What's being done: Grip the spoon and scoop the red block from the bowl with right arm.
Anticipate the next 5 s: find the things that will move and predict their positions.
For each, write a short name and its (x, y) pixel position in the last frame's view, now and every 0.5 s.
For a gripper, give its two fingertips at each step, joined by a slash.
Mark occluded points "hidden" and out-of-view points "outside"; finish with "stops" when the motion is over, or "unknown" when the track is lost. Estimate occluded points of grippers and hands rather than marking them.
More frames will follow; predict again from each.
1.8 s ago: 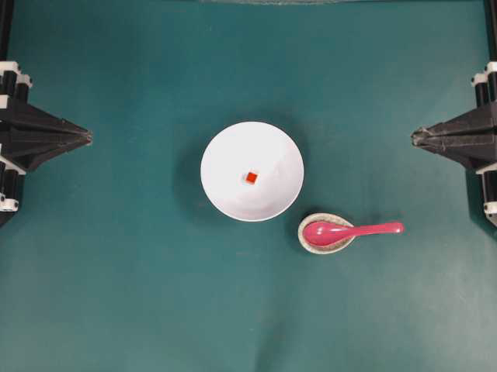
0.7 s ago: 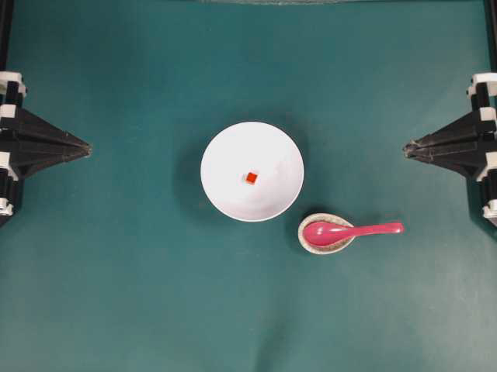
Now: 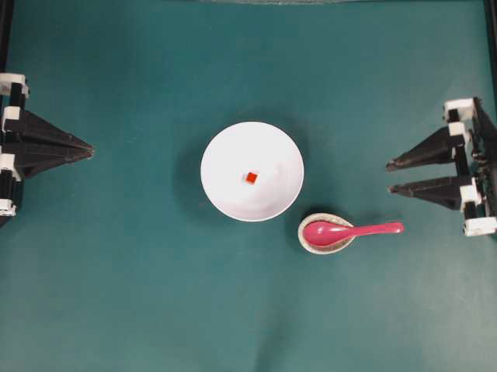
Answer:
robot's right gripper: (395, 200)/(390, 155) (397, 221)/(390, 181) (393, 240)/(386, 203) (393, 245)/(386, 207) (394, 246)/(387, 209) (386, 250)/(380, 212) (378, 249)/(373, 211) (381, 243)/(377, 207) stops

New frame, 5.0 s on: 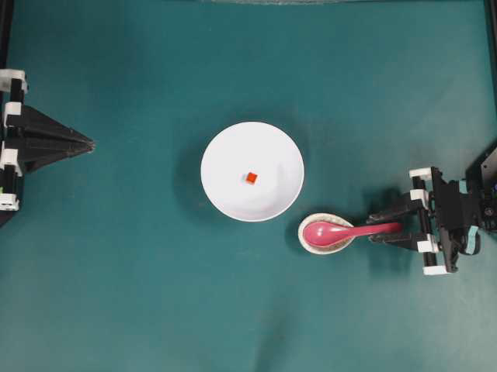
pink spoon: (344, 232) (344, 231) (344, 231) (343, 226) (341, 216) (332, 186) (318, 171) (303, 171) (290, 168) (277, 169) (263, 170)
small red block: (252, 178) (252, 178) (252, 178) (252, 178) (252, 178) (252, 178) (252, 178) (252, 178) (248, 177) (241, 176) (233, 174)
robot's right gripper: (377, 244)/(374, 208) (377, 240)/(374, 213) (378, 239)/(375, 213) (381, 240)/(377, 213) (376, 228)/(373, 200) (370, 199)/(368, 169) (357, 181)/(354, 150) (337, 175)/(335, 147) (315, 162)/(314, 134) (307, 176)/(305, 149) (293, 172)/(291, 145)

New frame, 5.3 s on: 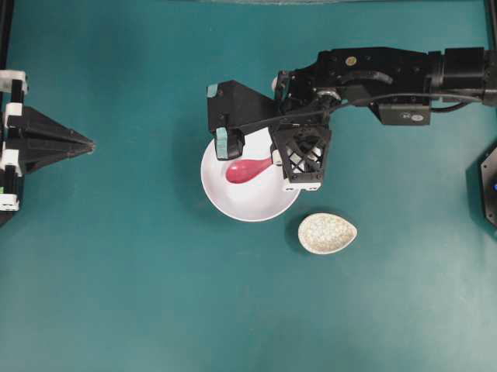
pink spoon: (254, 167) (268, 169) (276, 169) (265, 169) (255, 166) (249, 164) (243, 163) (253, 165) (261, 166) (265, 160) (265, 158)
small red block: hidden hidden (243, 175) (236, 172) (226, 168) (223, 166) (219, 165) (229, 166) (237, 166) (238, 160) (240, 157)
robot's right gripper: (282, 169)/(281, 143) (301, 168)/(298, 140) (304, 170)/(301, 143) (291, 171)/(288, 144) (279, 168)/(278, 141) (276, 165)/(274, 138) (271, 166)/(269, 139) (285, 172)/(285, 144) (293, 175)/(293, 148) (300, 172)/(300, 145) (303, 171)/(305, 144)

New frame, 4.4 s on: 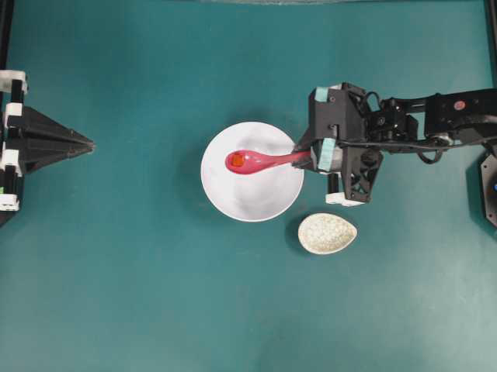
pink spoon: (265, 160) (265, 159) (266, 157) (266, 154) (267, 151) (267, 148) (266, 144) (266, 144) (267, 144) stops
small red block: (238, 160) (239, 158) (241, 155) (242, 153) (242, 150) (242, 147) (241, 143) stops
robot's right gripper: (297, 172)/(298, 144) (303, 172)/(305, 145) (303, 172)/(306, 145) (302, 168)/(303, 139) (308, 165)/(309, 135) (306, 163)/(306, 132) (305, 157)/(305, 126) (304, 157)/(304, 125) (306, 158)/(307, 126) (307, 157)/(307, 126) (310, 155)/(310, 123)

